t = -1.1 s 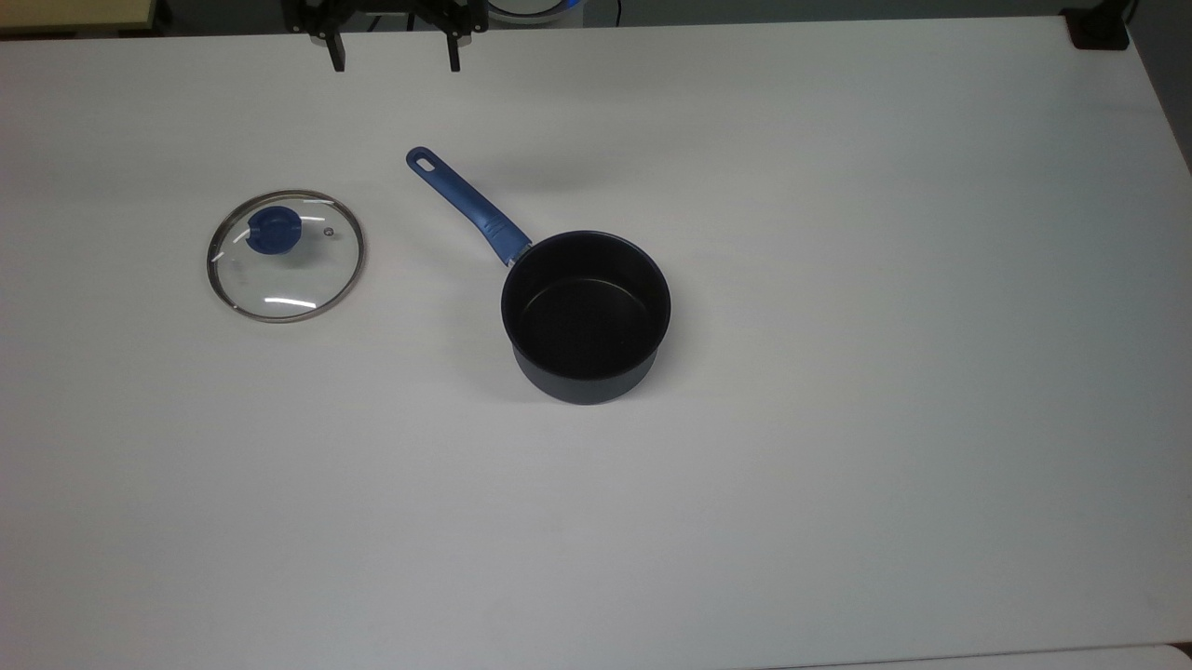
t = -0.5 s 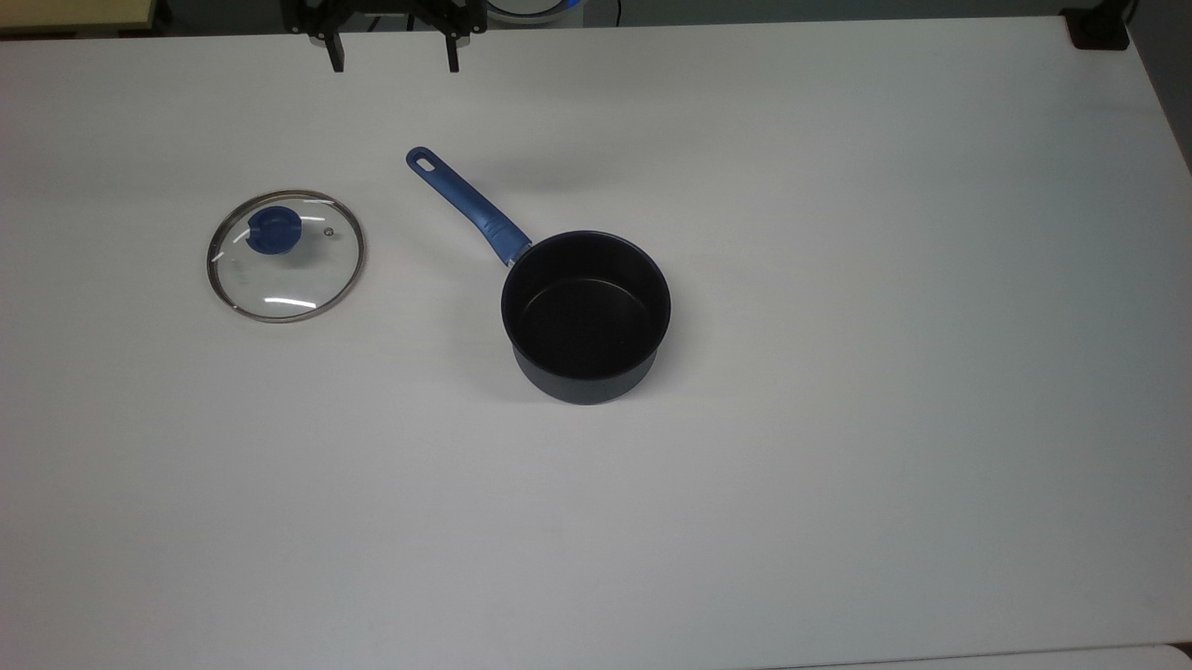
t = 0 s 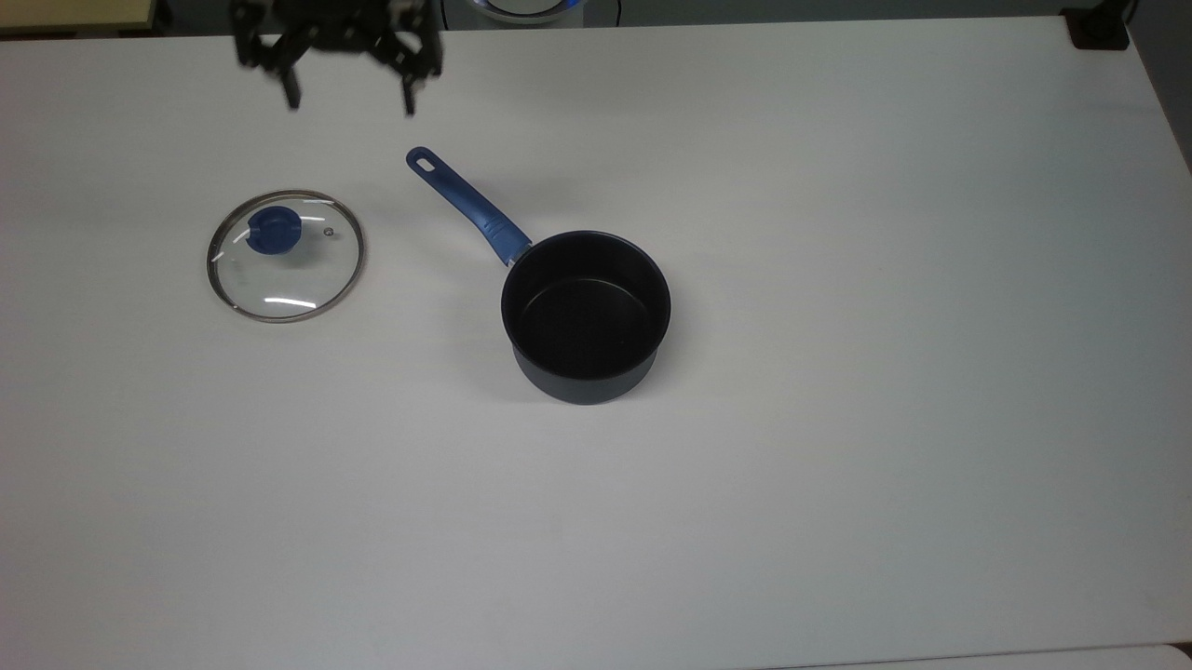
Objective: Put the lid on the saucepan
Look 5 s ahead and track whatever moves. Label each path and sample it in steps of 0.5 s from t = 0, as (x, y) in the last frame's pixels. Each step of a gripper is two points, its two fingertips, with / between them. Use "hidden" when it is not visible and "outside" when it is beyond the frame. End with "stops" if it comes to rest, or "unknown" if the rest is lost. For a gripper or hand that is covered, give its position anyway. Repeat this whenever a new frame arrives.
glass lid with blue knob: (285, 253) (285, 253) (285, 253) (285, 253) (276, 249) (283, 249) (370, 272) (521, 287) (579, 307) (591, 305) (594, 298)
robot gripper: (294, 106)/(410, 113) (276, 229)/(377, 233) (224, 234)/(318, 228) (239, 246)/(313, 237) (236, 245)/(301, 238) (240, 242)/(306, 237) (327, 257)/(398, 259) (484, 273)/(556, 263) (546, 290)/(615, 287) (559, 289)/(631, 286) (542, 277)/(642, 269)

